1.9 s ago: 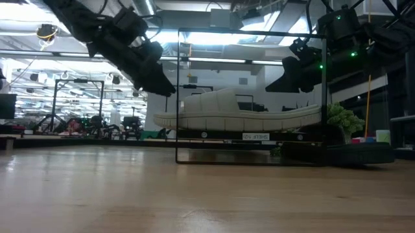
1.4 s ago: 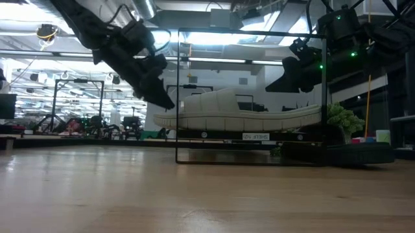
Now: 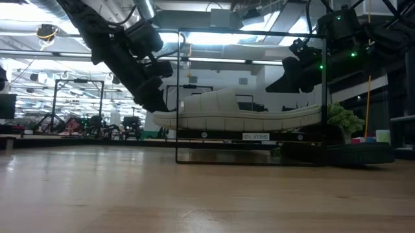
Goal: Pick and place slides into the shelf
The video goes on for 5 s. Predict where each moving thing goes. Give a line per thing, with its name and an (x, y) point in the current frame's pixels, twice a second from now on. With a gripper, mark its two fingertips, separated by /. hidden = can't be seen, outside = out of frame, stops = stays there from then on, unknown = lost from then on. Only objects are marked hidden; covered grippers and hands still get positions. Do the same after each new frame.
black metal shelf: (250, 101) (250, 101) (250, 101) (250, 101) (252, 99) (255, 97) (258, 95) stops
robot's left gripper: (171, 122)/(171, 122) (167, 125)/(167, 125) (175, 118)/(175, 118) (190, 97)/(190, 97) (204, 110)/(204, 110) (211, 120)/(211, 120) (212, 117)/(212, 117) (213, 117)/(213, 117) (212, 84)/(212, 84) (192, 104)/(192, 104) (182, 116)/(182, 116)
robot's right gripper: (267, 93)/(267, 93) (267, 93)/(267, 93) (267, 93)/(267, 93) (267, 93)/(267, 93) (267, 92)/(267, 92) (267, 92)/(267, 92) (267, 92)/(267, 92) (266, 92)/(266, 92) (263, 97)/(263, 97) (276, 113)/(276, 113) (281, 121)/(281, 121)

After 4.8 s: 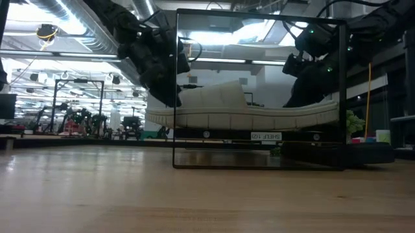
robot's left gripper: (184, 114)/(184, 114) (182, 114)/(182, 114) (182, 104)/(182, 104) (182, 104)/(182, 104) (182, 104)/(182, 104) (183, 103)/(183, 103) (199, 69)/(199, 69) (202, 66)/(202, 66) (165, 52)/(165, 52) (158, 48)/(158, 48) (158, 47)/(158, 47)
robot's right gripper: (281, 119)/(281, 119) (278, 121)/(278, 121) (276, 128)/(276, 128) (278, 127)/(278, 127) (280, 129)/(280, 129) (282, 99)/(282, 99) (286, 90)/(286, 90) (309, 83)/(309, 83) (366, 80)/(366, 80) outside outside

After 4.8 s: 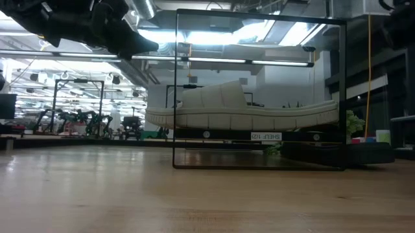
black slide sandal: hidden hidden hidden hidden hidden (406, 164) (401, 164) (396, 164) (387, 161) (377, 159) (370, 146)

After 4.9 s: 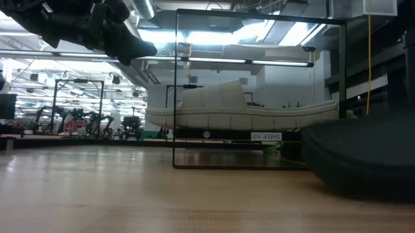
black slide sandal: (370, 157) (371, 105) (373, 53) (375, 1) (318, 3) (261, 14) (241, 40) (237, 48) (230, 52) (230, 47) (229, 68)
robot's left gripper: (156, 53)/(156, 53) (156, 53)/(156, 53) (156, 52)/(156, 52) (157, 51)/(157, 51) (157, 51)/(157, 51) (157, 52)/(157, 52) (157, 52)/(157, 52) (160, 48)/(160, 48) (160, 43)/(160, 43) (159, 46)/(159, 46) (159, 46)/(159, 46)
robot's right gripper: outside outside outside outside outside outside (262, 29)/(262, 30) (261, 40)/(261, 41) (250, 43)/(250, 44) (251, 36)/(251, 37) (248, 55)/(248, 56)

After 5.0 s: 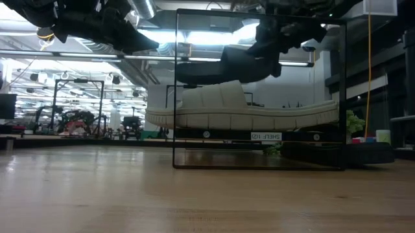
black slide sandal: (229, 68) (230, 83) (231, 99) (233, 106) (236, 110) (238, 114) (240, 116) stops
robot's right gripper: (248, 55)/(248, 56) (245, 75)/(245, 76) (244, 87)/(244, 88) (244, 94)/(244, 95) (246, 95)/(246, 95) (249, 102)/(250, 103) (255, 111)/(255, 112) (255, 110)/(257, 116) (256, 111)/(259, 117) (263, 113)/(265, 119) (266, 113)/(268, 118)

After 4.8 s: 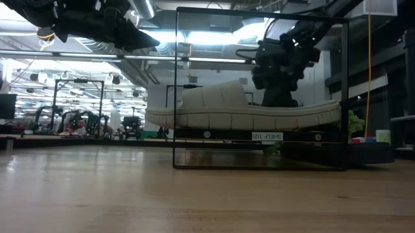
robot's left gripper: (160, 43)/(160, 43) (159, 43)/(159, 43) (160, 43)/(160, 43) (160, 45)/(160, 45) (159, 50)/(159, 50) (158, 57)/(158, 57) (161, 82)/(161, 82) (168, 102)/(168, 102) (170, 106)/(170, 104) (167, 122)/(171, 116) (174, 129)/(177, 122)
robot's right gripper: (264, 111)/(266, 117) (265, 113)/(266, 118) (260, 100)/(261, 104) (264, 107)/(264, 109) (278, 110)/(278, 110) (283, 94)/(283, 94) (278, 87)/(278, 87) (272, 80)/(272, 80) stops

